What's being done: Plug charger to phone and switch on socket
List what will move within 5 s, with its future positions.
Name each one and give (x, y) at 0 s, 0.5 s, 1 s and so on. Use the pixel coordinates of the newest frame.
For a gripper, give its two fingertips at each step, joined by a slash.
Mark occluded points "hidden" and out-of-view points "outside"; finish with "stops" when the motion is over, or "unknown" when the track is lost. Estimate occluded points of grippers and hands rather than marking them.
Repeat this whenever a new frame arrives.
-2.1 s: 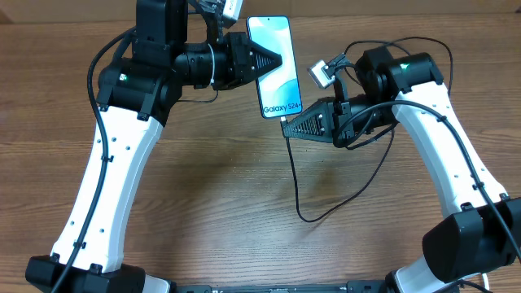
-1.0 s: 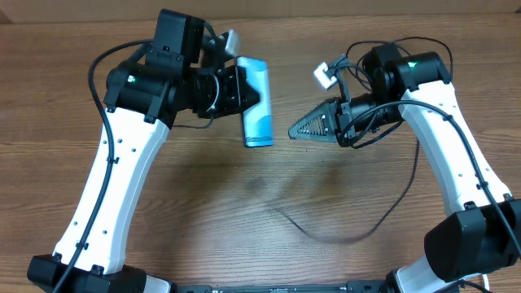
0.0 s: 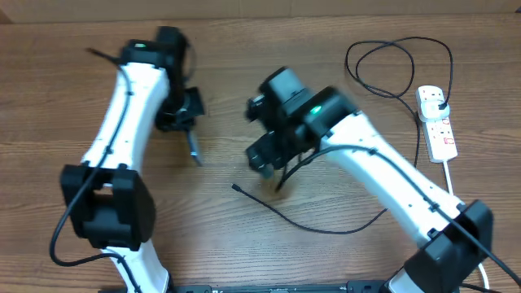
Galaxy S24+ smartphone: (190, 132) (160, 125) (161, 125) (168, 123) (195, 116) (213, 114) (221, 121) (226, 126) (222, 123) stops
black charger cable: (418, 134) (418, 134) (418, 134) (418, 134) (414, 135) (401, 136) (396, 136) stops
robot's left gripper: (188, 128)/(188, 128) (163, 126)/(164, 126) (164, 127)/(165, 126) (167, 128)/(168, 128) (204, 109)/(204, 109) (217, 115)/(217, 115) (224, 120)/(224, 120) (228, 118)/(228, 118) stops
robot's right gripper: (252, 168)/(281, 142) (229, 182)/(237, 168) (237, 200)/(245, 185) (245, 199)/(245, 199) (240, 196)/(240, 196) (249, 201)/(249, 201) (241, 190)/(241, 190) (230, 193)/(230, 193) (234, 194)/(234, 194) (239, 185)/(239, 185) (234, 184)/(234, 184)

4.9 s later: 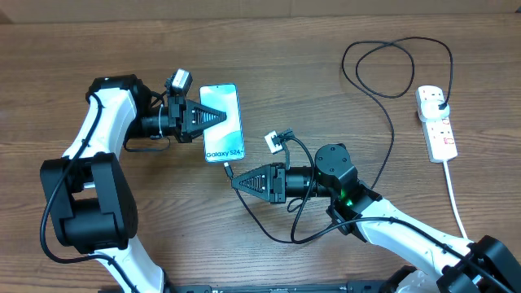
Galaxy S24+ smartphone: (222, 123) (222, 123) (222, 123) (222, 123) (222, 123) (222, 122) (221, 122) (222, 122) (222, 121) (206, 116) (175, 110)
robot's left gripper: (225, 115)/(225, 115) (225, 115)/(225, 115) (225, 115)/(225, 115) (225, 115)/(225, 115) (225, 115)/(225, 115) (225, 115)/(225, 115) (225, 115)/(225, 115) (225, 115)/(225, 115) (225, 115)/(225, 115) (212, 108)/(212, 108) (167, 101)/(167, 101)
robot's right gripper: (234, 183)/(234, 183) (235, 184)/(235, 184) (235, 182)/(235, 182) (236, 181)/(236, 181) (236, 180)/(236, 180) (236, 177)/(236, 177) (238, 163)/(238, 163) (251, 156)/(253, 155) (256, 175)/(259, 170) (250, 191)/(260, 187) (227, 196)/(243, 180)

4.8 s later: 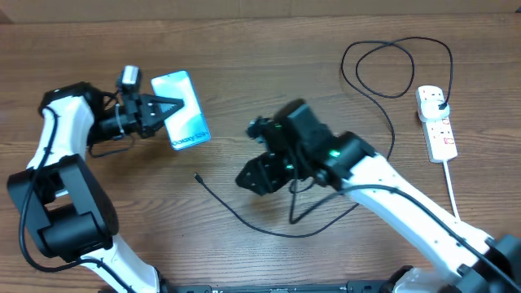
Galaxy S24+ smartphone: (181, 110) (165, 110) (153, 110) (153, 110) (153, 110) (153, 111) (153, 111) (154, 113) (158, 114) (167, 115) (181, 116)
black charger cable: (393, 136) (393, 136) (395, 136) (405, 136) (414, 136) (416, 136) (416, 136) (409, 133) (397, 132) (390, 133) (387, 133)
robot's left gripper: (180, 102)/(180, 102) (156, 102)/(156, 102) (155, 103)/(155, 103) (155, 103)/(155, 103) (155, 103)/(155, 103) (155, 103)/(155, 103) (155, 103)/(155, 103) (156, 105)/(155, 105) (157, 107)/(156, 107) (174, 107)/(174, 107) (184, 108)/(184, 108)
robot's right gripper: (239, 184)/(255, 172) (205, 211)/(217, 189) (209, 195)/(209, 194) (245, 193)/(245, 193) (269, 197)/(270, 196) (264, 195)/(270, 190) (264, 190)/(264, 190) (260, 162)/(260, 162) (238, 171)/(238, 171) (227, 178)/(227, 178) (220, 179)/(220, 179)

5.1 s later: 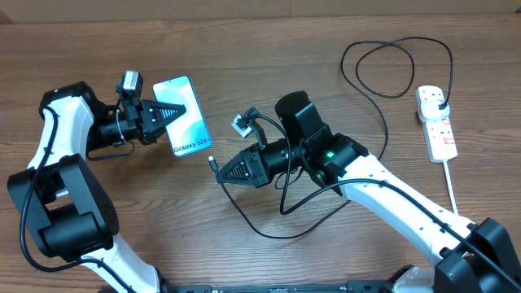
Galaxy S24+ smartphone: (182, 116) (190, 118) (194, 119) (194, 119) (194, 119) (194, 119) (193, 118) stops
robot's left gripper: (184, 108)/(184, 108) (190, 110)/(190, 109) stops
robot's right gripper: (220, 179)/(220, 179) (216, 178)/(216, 178) (213, 180)/(213, 180) (213, 176)/(213, 176) (213, 175)/(213, 175) (209, 181)/(209, 181) (209, 177)/(209, 177) (210, 174)/(210, 174) stops

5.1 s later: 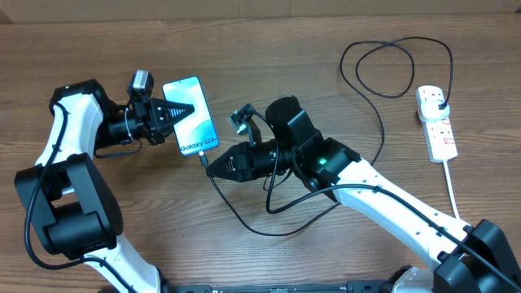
Galaxy S24+ smartphone: (190, 116) (190, 116) (182, 113) (154, 109) (119, 111) (100, 116) stops
black charger cable: (383, 133) (384, 133) (384, 133) (384, 133) (384, 133) (384, 133) (384, 133) (388, 133) (405, 129) (421, 123) (421, 123)
robot's left gripper: (193, 108)/(193, 108) (194, 109)/(194, 109) (186, 106)/(186, 105) (154, 101)/(154, 101) (118, 104)/(118, 104) (101, 109)/(101, 109) stops
robot's right gripper: (210, 171)/(210, 171) (209, 160)/(209, 160) (236, 188)/(242, 187) (254, 195)/(280, 185) (205, 178)/(234, 154) (190, 172)/(205, 155) (184, 164)/(192, 157) (200, 169)/(202, 168) (268, 170)/(268, 170) (299, 162)/(311, 157) (287, 155)/(295, 152)

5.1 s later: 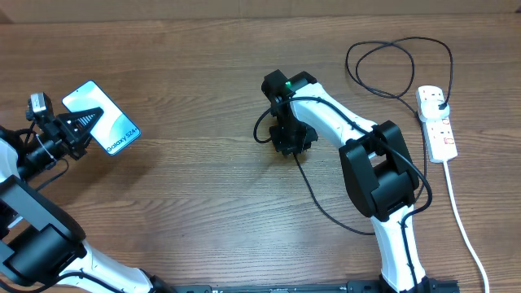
Galaxy S24+ smartphone: (102, 118) (102, 118) (103, 118) (115, 119) (142, 118) (169, 116) (174, 116) (174, 116) stops
black charger cable: (421, 123) (421, 123) (417, 123) (404, 127) (394, 129) (384, 131) stops
robot's left gripper: (102, 111)/(102, 110) (102, 111)/(102, 110) (102, 111)/(102, 111) (123, 110)/(123, 110) (171, 108)/(171, 108) (176, 108)/(176, 108) (176, 108)/(176, 108) (176, 108)/(175, 107) stops
robot's right gripper: (287, 155)/(295, 152) (289, 153)/(290, 153) (272, 153)/(272, 153) (250, 168)/(250, 168) (227, 165)/(227, 165) (198, 173)/(198, 173) (196, 170)/(196, 170) (194, 167)/(194, 167) (194, 167)/(194, 167) (198, 155)/(198, 155) (198, 161)/(198, 161)

